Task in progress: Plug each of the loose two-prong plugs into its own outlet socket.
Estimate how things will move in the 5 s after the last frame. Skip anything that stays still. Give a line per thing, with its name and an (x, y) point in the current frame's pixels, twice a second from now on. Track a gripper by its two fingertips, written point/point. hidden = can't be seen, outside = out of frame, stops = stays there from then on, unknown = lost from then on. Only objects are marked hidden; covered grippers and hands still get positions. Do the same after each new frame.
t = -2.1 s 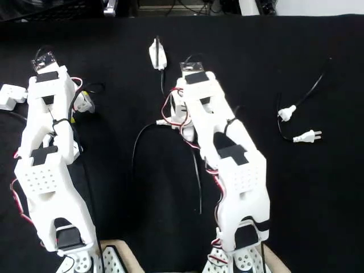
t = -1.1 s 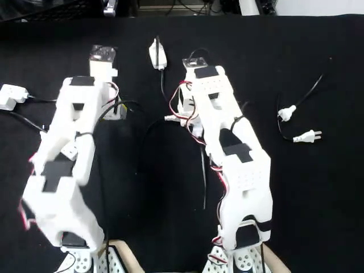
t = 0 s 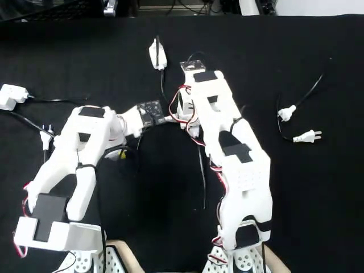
white two-prong plug with black cord: (175, 118) (161, 126) (148, 131) (144, 135) (146, 142) (159, 148) (169, 148) (171, 146) (171, 146) hidden hidden
white outlet socket with black cord: (193, 126) (180, 132) (173, 136) (171, 137) (173, 140) (177, 143) (197, 148) (198, 147) hidden hidden hidden
left gripper: (118, 135)/(126, 155) (108, 148)/(114, 169) (119, 159)/(126, 179) (120, 162)/(125, 181) (121, 159)/(129, 174) (127, 163)/(133, 176) (112, 154)/(119, 164) (97, 147)/(104, 152) (91, 142)/(97, 144) stops
right gripper: (183, 113)/(183, 125) (168, 119)/(169, 131) (155, 124)/(159, 135) (151, 127)/(155, 138) (155, 132)/(160, 144) (162, 135)/(168, 149) (179, 132)/(189, 147) (177, 129)/(191, 142) (175, 128)/(191, 144) (150, 144)/(170, 156) (150, 143)/(168, 157)

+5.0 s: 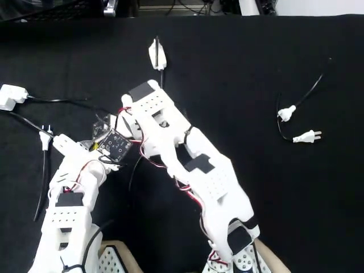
white outlet socket with black cord: hidden hidden (190, 144) (190, 143) (193, 138) (193, 123) (195, 119) (199, 121) (216, 136) (229, 148) (228, 144)
right gripper: (150, 143)/(168, 157) (152, 139)/(168, 153) (155, 137)/(168, 150) (159, 137)/(165, 148) (166, 131)/(171, 141) (181, 118)/(186, 127) (185, 109)/(191, 115) (190, 103)/(197, 107) (214, 107)/(222, 109) (233, 111)/(243, 111) (233, 109)/(243, 109)

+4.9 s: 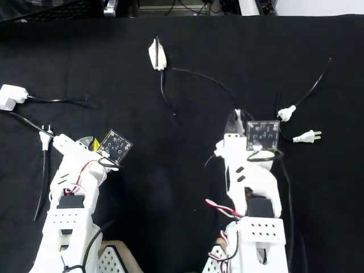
white two-prong plug with black cord: (239, 121) (238, 104) (236, 87) (234, 71) (226, 74) (218, 77) (209, 80) (204, 85) (200, 89) (196, 93) (196, 93)
white outlet socket with black cord: (229, 147) (226, 130) (224, 113) (221, 96) (212, 99) (203, 102) (195, 105) (192, 106) (190, 108) stops
left gripper: (91, 136)/(96, 138) (91, 137)/(96, 139) (91, 137)/(96, 139) (91, 138)/(96, 140) (109, 140)/(118, 149) (127, 143)/(141, 158) (144, 146)/(163, 168) (139, 143)/(160, 160) (133, 140)/(157, 152) (127, 137)/(152, 146) (118, 137)/(141, 147)
right gripper: (234, 112)/(243, 112) (231, 95)/(241, 96) (229, 79)/(239, 79) (227, 62)/(237, 63) (219, 65)/(229, 66) (211, 68)/(221, 69) (202, 72)/(213, 72) (201, 81)/(215, 79) (200, 90)/(216, 86) (198, 97)/(217, 93) (195, 96)/(212, 95)

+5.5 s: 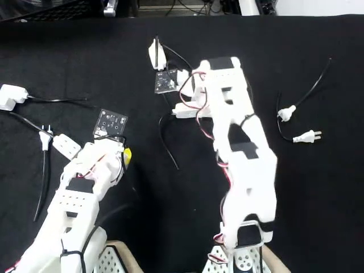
white two-prong plug with black cord: (196, 93) (196, 94) (192, 94) (185, 95) hidden hidden hidden hidden (167, 119) (167, 122) (174, 145)
white outlet socket with black cord: (188, 109) (188, 109) (182, 110) (173, 111) (158, 111) (151, 110) (151, 110) (150, 112) (147, 119) (146, 122) (155, 139)
left gripper: (109, 137)/(129, 148) (109, 137)/(129, 148) (109, 137)/(129, 148) (109, 137)/(129, 148) (109, 137)/(129, 148) (109, 137)/(129, 148) (109, 137)/(129, 148) (109, 137)/(129, 148) (109, 137)/(129, 148) (110, 137)/(135, 150) (114, 138)/(140, 153)
right gripper: (191, 94)/(208, 97) (192, 92)/(205, 98) (187, 91)/(199, 99) (179, 92)/(191, 100) (165, 98)/(177, 105) (166, 100)/(177, 108) (175, 101)/(182, 113) (172, 106)/(178, 117) (168, 111)/(173, 122) (168, 116)/(171, 127) (175, 139)/(177, 150)

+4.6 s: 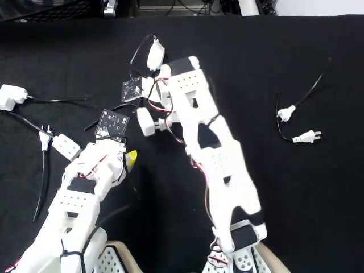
white two-prong plug with black cord: (167, 123) (176, 151) (179, 159) (179, 165) (178, 170) (177, 175) (179, 175) (181, 175) (176, 173) stops
white outlet socket with black cord: (146, 122) (157, 143) (160, 150) (161, 156) (161, 161) (162, 166) (165, 166) (166, 168) (162, 164) (158, 160) (160, 162)
left gripper: (110, 137)/(136, 151) (115, 139)/(141, 153) (124, 143)/(151, 157) (126, 143)/(153, 159) (126, 144)/(153, 160) (126, 144)/(153, 160) (134, 148)/(156, 167) (143, 156)/(160, 177) (139, 154)/(156, 173) stops
right gripper: (168, 117)/(171, 128) (176, 144)/(178, 156) (179, 153)/(178, 164) (179, 158)/(177, 170) (179, 164)/(176, 175) (179, 169)/(175, 180) (180, 169)/(177, 180) (181, 169)/(179, 180) (177, 167)/(174, 179) (174, 165)/(171, 176) (175, 165)/(171, 176)

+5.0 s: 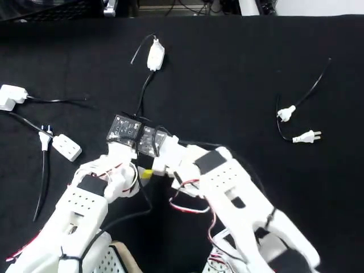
white outlet socket with black cord: (160, 162) (159, 165) (173, 172) (165, 166) (172, 162) (179, 158) (189, 112) (185, 53) (185, 39) (189, 48) (189, 51)
left gripper: (137, 153)/(154, 172) (138, 155)/(155, 176) (138, 154)/(156, 175) (134, 154)/(152, 175) (122, 151)/(145, 168) (110, 149)/(137, 162) (91, 151)/(122, 161) (91, 148)/(122, 158) (91, 146)/(122, 156) stops
right gripper: (175, 165)/(171, 176) (170, 167)/(166, 177) (183, 172)/(177, 182) (175, 167)/(169, 177) (182, 162)/(176, 172) (189, 157)/(182, 167) (197, 114)/(189, 122) (198, 53)/(188, 59) (198, 40)/(188, 44) (201, 47)/(190, 51) (202, 50)/(190, 54)

